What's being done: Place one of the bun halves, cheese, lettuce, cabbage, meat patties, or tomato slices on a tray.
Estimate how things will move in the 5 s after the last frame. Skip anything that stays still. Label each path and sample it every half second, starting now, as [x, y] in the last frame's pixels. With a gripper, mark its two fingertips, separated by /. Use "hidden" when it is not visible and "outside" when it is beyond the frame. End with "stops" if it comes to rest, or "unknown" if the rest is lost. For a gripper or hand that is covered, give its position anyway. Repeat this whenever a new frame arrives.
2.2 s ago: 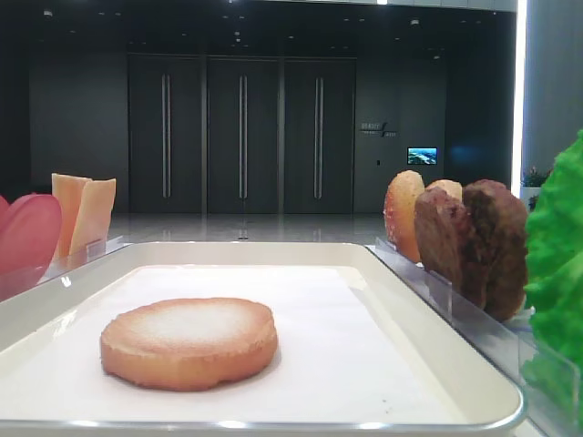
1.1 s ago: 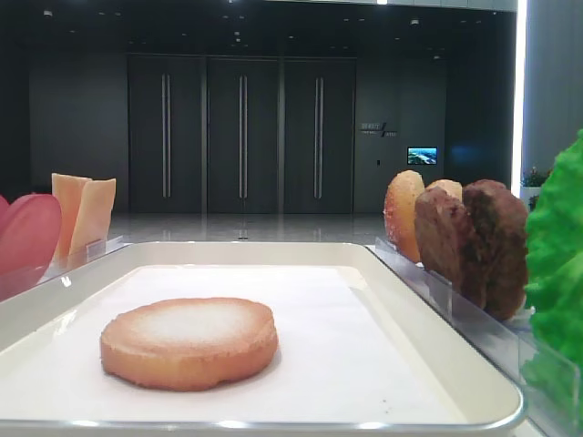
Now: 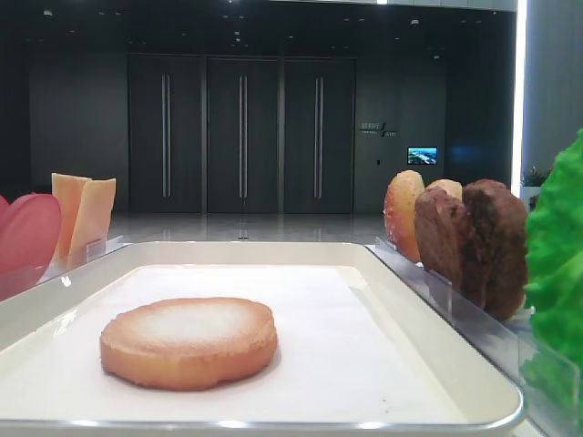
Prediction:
green lettuce leaf: [581, 264] [581, 264] [581, 264] [581, 264] [581, 267] [581, 261] [579, 211] [551, 114] [175, 36] [76, 43] [117, 114]
black robot gripper: outside outside outside [530, 122]/[581, 114] [549, 151]/[581, 141] [572, 168]/[581, 157] [581, 117]/[581, 109] outside outside [137, 0]/[146, 0] [166, 46]/[176, 62]

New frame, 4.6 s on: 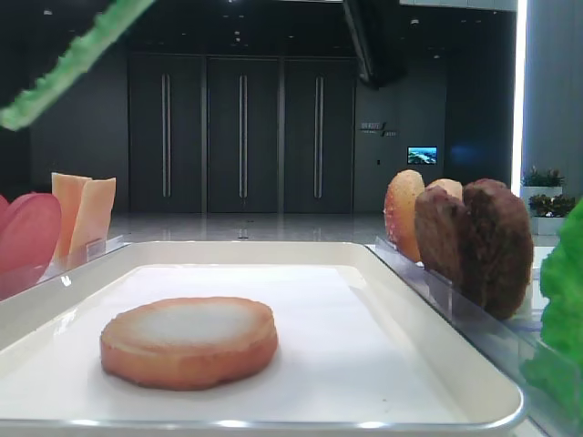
green lettuce leaf: [84, 53] [129, 138] [160, 213] [174, 247] [159, 223] [144, 200] [133, 221] [131, 251] [139, 258] [148, 269] [151, 279]
black robot gripper: [137, 0]/[146, 0] [178, 64]/[187, 86] [200, 132]/[211, 160] [212, 169]/[224, 194] [200, 150]/[212, 175] [189, 132]/[199, 157] [175, 147]/[186, 171] [170, 171]/[182, 194] [177, 181]/[190, 204] [187, 193]/[201, 217] [193, 203]/[208, 227]

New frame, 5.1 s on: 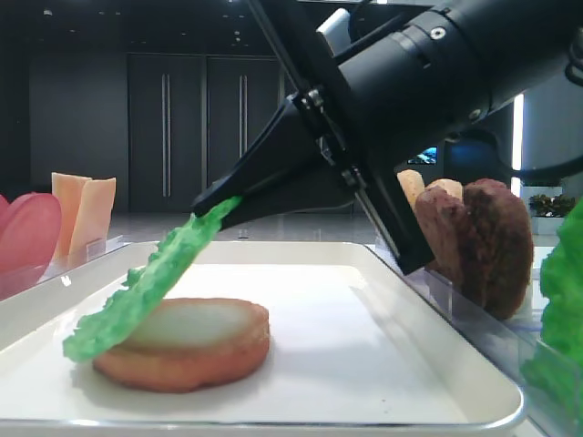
green lettuce leaf: [151, 281] [158, 295] [169, 307] [179, 319] [185, 325] stops
black robot gripper: [194, 206]/[210, 229] [195, 205]/[226, 246] [235, 175]/[278, 219] [274, 145]/[330, 192] [295, 129]/[357, 178] outside outside outside outside outside outside

